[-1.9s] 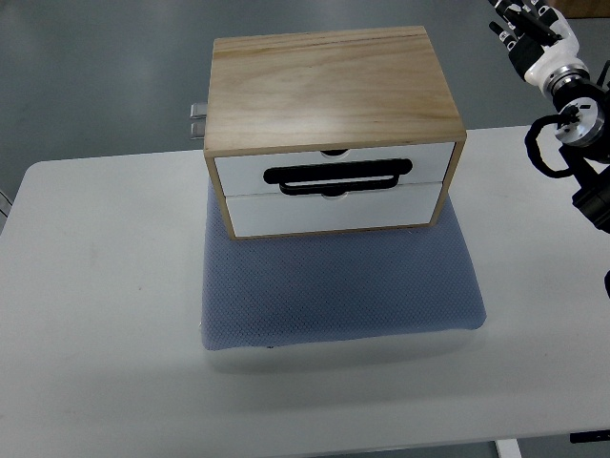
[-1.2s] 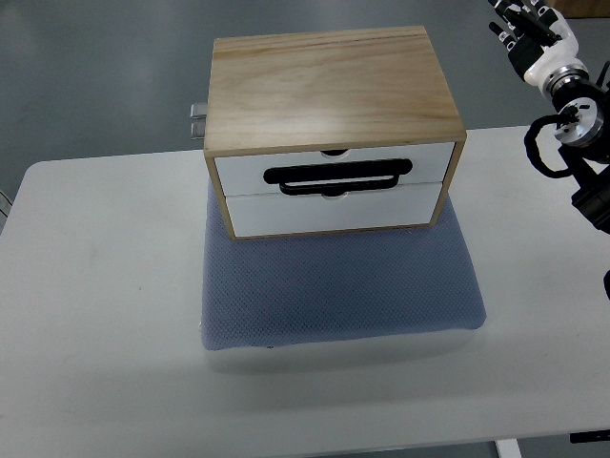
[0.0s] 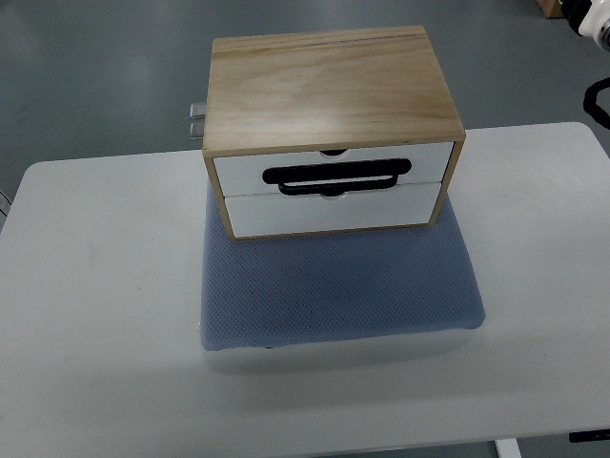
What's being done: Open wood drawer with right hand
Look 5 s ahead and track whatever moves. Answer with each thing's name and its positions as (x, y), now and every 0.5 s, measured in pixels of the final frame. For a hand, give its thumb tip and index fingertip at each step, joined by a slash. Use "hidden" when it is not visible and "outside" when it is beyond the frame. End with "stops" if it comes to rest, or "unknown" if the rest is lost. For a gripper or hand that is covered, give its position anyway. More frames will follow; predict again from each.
black and white robot hand: outside outside (356, 39)/(305, 0) (349, 112)/(290, 62) (341, 186)/(275, 125) (351, 200)/(283, 142) (363, 228)/(298, 173) (368, 229)/(303, 175) (373, 229)/(309, 176) (375, 231)/(313, 177) (378, 233)/(317, 179)

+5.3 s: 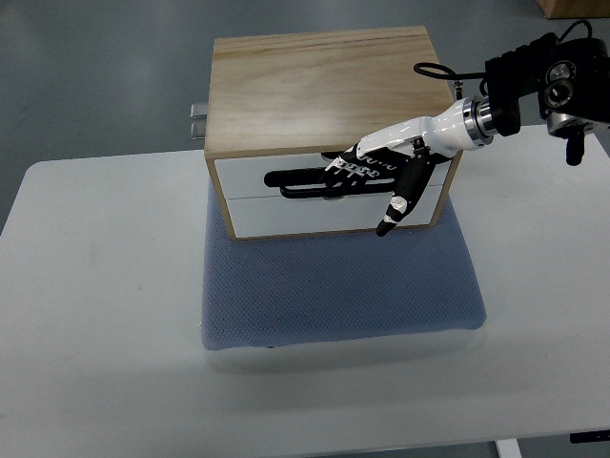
white-fronted wooden drawer with black handle: (335, 173) (335, 176) (335, 179) (337, 186) (340, 191) (341, 197) (342, 201) stops
black and white robot hand: (379, 234)/(319, 179) (371, 240)/(308, 188) (362, 246)/(296, 197) (362, 262)/(290, 214) (366, 272)/(293, 224) (371, 289)/(293, 241) (375, 297)/(293, 248) (378, 302)/(295, 252) (373, 267)/(287, 211) (337, 98)/(243, 3) outside

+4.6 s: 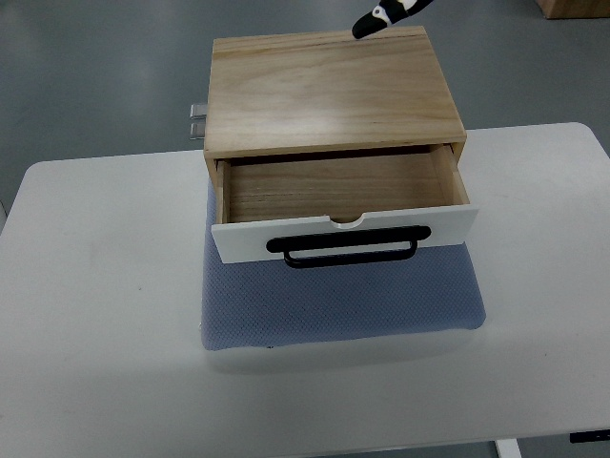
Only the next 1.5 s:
black and white robot hand: (356, 35)/(276, 0) outside (575, 0)/(586, 0) (565, 7)/(576, 0)

